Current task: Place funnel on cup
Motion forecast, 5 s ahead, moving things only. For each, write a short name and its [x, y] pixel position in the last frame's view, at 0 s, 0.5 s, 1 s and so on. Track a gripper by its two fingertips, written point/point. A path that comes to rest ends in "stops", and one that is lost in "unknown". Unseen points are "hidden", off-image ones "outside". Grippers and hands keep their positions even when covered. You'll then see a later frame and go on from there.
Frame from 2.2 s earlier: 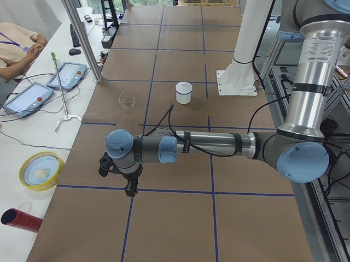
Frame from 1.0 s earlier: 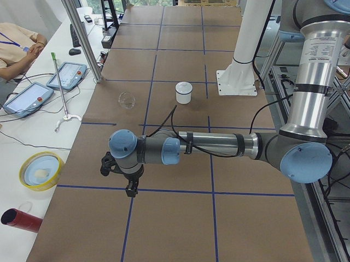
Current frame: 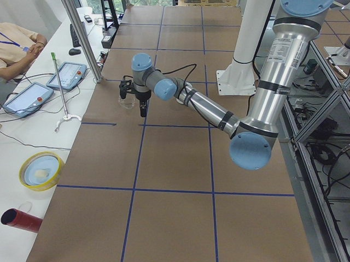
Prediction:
white round lid: [184, 87] [184, 87] [184, 87] [184, 87] [184, 87] [183, 84] [182, 81] [180, 81] [176, 89] [177, 99] [177, 109]
robot's left gripper: [144, 118]/[144, 104] [163, 96]/[161, 85] [177, 88]/[174, 79] [182, 88]/[180, 80] [184, 89]/[182, 82] [184, 88]/[183, 83] [184, 85]/[183, 82] [179, 78]/[177, 75] [177, 95]/[175, 92] [176, 110]/[174, 106] [178, 116]/[176, 112]

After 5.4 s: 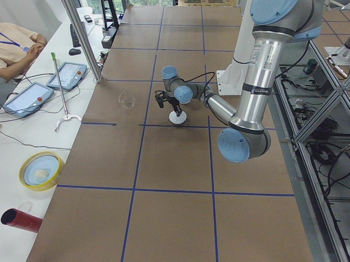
robot's left gripper: [179, 116]/[177, 113] [184, 117]/[182, 113] [185, 117]/[181, 109] [173, 108]/[168, 97] [154, 100]/[147, 88] [139, 95]/[129, 85] [131, 96]/[121, 85] [132, 98]/[122, 88] [126, 99]/[118, 90] [124, 99]/[116, 91] [122, 98]/[117, 92]

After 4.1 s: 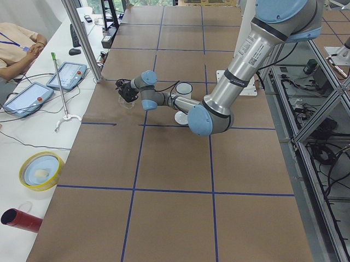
clear funnel: [127, 100] [127, 101] [126, 101] [125, 100] [134, 92] [144, 84] [156, 77] [173, 78] [182, 81] [185, 83] [185, 85]
robot's left gripper: [126, 100]/[117, 90] [124, 99]/[116, 91] [122, 97]/[117, 92] [119, 94]/[119, 94] [117, 86]/[117, 86] [127, 75]/[127, 74] [151, 71]/[150, 71] [169, 74]/[168, 73] [175, 77]/[175, 77] [180, 82]/[180, 82] [179, 83]/[179, 83]

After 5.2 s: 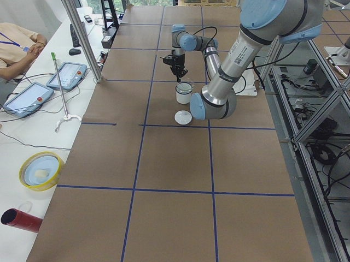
robot's left gripper: [179, 84]/[179, 83] [179, 84]/[178, 84] [180, 85]/[177, 83] [178, 80]/[170, 74] [163, 88]/[159, 79] [141, 119]/[143, 107] [125, 161]/[132, 145] [134, 181]/[140, 162] [140, 186]/[146, 167] [147, 183]/[153, 164] [148, 182]/[154, 163]

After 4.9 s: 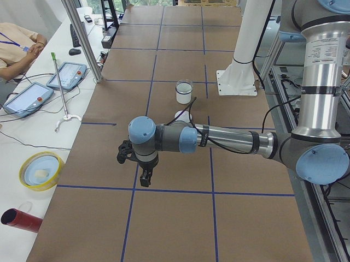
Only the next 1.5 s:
robot's left gripper: [148, 182]/[154, 163] [153, 183]/[158, 164] [155, 186]/[159, 166] [154, 189]/[158, 169]

